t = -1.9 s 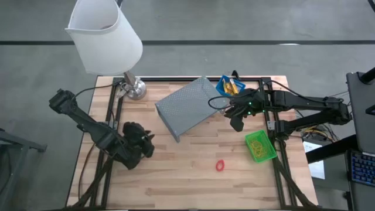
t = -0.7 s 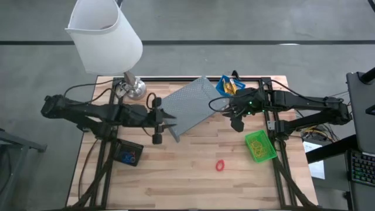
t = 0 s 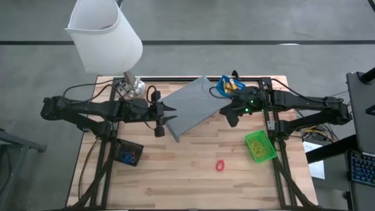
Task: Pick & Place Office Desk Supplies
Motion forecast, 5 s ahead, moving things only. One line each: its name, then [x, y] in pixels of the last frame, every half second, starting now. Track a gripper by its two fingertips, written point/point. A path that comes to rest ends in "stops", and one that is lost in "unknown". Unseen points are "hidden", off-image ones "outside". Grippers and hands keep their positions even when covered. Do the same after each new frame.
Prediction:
red ring: [220, 165] [220, 165] [220, 165] [220, 165] [220, 165] [220, 165] hidden hidden hidden hidden [213, 153]
robot's right gripper: [219, 113]/[220, 111] [219, 125]/[220, 123] [224, 144]/[226, 143] [226, 152]/[229, 150] [223, 156]/[226, 155] [225, 163]/[228, 162] [222, 167]/[226, 165] [222, 165]/[225, 164] [225, 164]/[226, 164] [222, 163]/[222, 162] [213, 153]/[213, 153]

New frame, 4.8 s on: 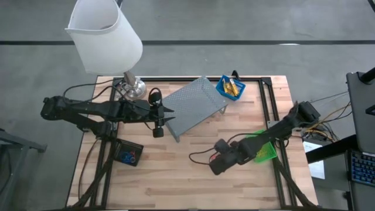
red ring: [215, 159] [211, 143] [205, 130] [199, 122] [198, 120] [196, 120] [195, 120] [194, 120] [193, 120] [193, 120] [193, 117]
robot's left gripper: [174, 111]/[175, 117] [174, 111]/[174, 117] [174, 111]/[174, 117] [174, 111]/[174, 117] [175, 111]/[176, 117] [183, 119]/[183, 124] [188, 117]/[189, 121] [189, 114]/[190, 119] stops
robot's right gripper: [217, 160]/[218, 160] [210, 137]/[210, 137] [206, 132]/[207, 132] [201, 119]/[202, 118] [199, 118]/[200, 117] [198, 118]/[198, 117] [197, 118]/[198, 117] [196, 119]/[196, 118] [194, 118]/[194, 118] [194, 117]/[194, 116] [195, 115]/[195, 114]

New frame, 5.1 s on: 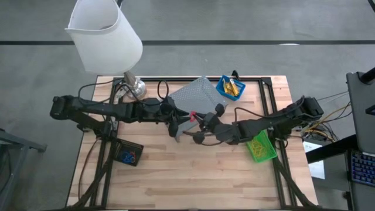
robot's left gripper: [189, 114]/[190, 118] [189, 114]/[190, 118] [189, 115]/[190, 117] [189, 116]/[189, 117] [189, 116]/[189, 117] [188, 116]/[189, 117] [176, 117]/[176, 118] [149, 128]/[150, 128] [132, 149]/[133, 149] [133, 148]/[133, 149] [133, 151]/[134, 152]
robot's right gripper: [194, 114]/[194, 113] [191, 115]/[191, 115] [191, 116]/[191, 115] [191, 116]/[192, 115] [190, 118]/[193, 113] [193, 125]/[196, 119] [210, 129]/[213, 125] [212, 128]/[214, 124] [213, 120]/[216, 116] [213, 115]/[216, 112] [213, 115]/[215, 112]

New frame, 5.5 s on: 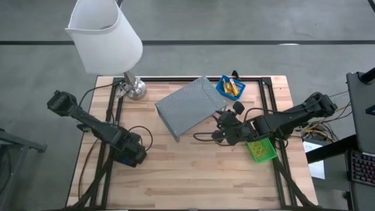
robot's left gripper: [132, 156]/[133, 156] [132, 155]/[134, 157] [130, 157]/[133, 159] [131, 157]/[134, 159] [153, 137]/[152, 140] [155, 128]/[155, 133] [169, 125]/[169, 129] [170, 122]/[170, 126] [167, 117]/[167, 121] [151, 127]/[151, 131] [138, 141]/[138, 144]

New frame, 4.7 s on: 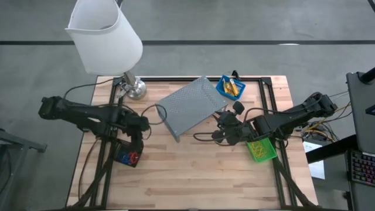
red ring: [134, 158] [134, 158] [134, 158] [134, 158] [136, 159] [142, 159] [151, 155] [159, 140] [160, 114] [163, 107] [166, 107]
black plastic basket: [128, 154] [128, 154] [128, 154] [128, 154] [128, 155] [133, 157] [142, 157] [152, 146] [159, 120] [162, 111] [166, 108]
robot's left gripper: [142, 134]/[143, 137] [137, 143]/[137, 147] [139, 143]/[138, 147] [138, 144]/[138, 147] [140, 145]/[139, 148] [141, 146]/[141, 147] [146, 145]/[146, 145] [150, 133]/[150, 133] [151, 114]/[151, 114] [150, 107]/[150, 106] [154, 106]/[154, 105]

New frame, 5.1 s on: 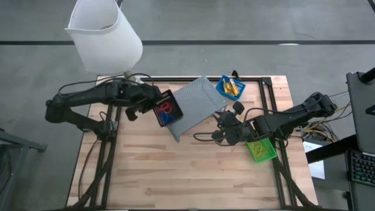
black plastic basket: [167, 108] [172, 110] stops
robot's left gripper: [154, 106]/[155, 106] [159, 107]/[159, 107] [160, 109]/[160, 108] [159, 110]/[160, 109] [158, 108]/[159, 108] [161, 107]/[165, 105] [156, 104]/[160, 102] [172, 111]/[173, 116] [169, 125]/[169, 131] [159, 114]/[159, 120] [144, 114]/[144, 120]

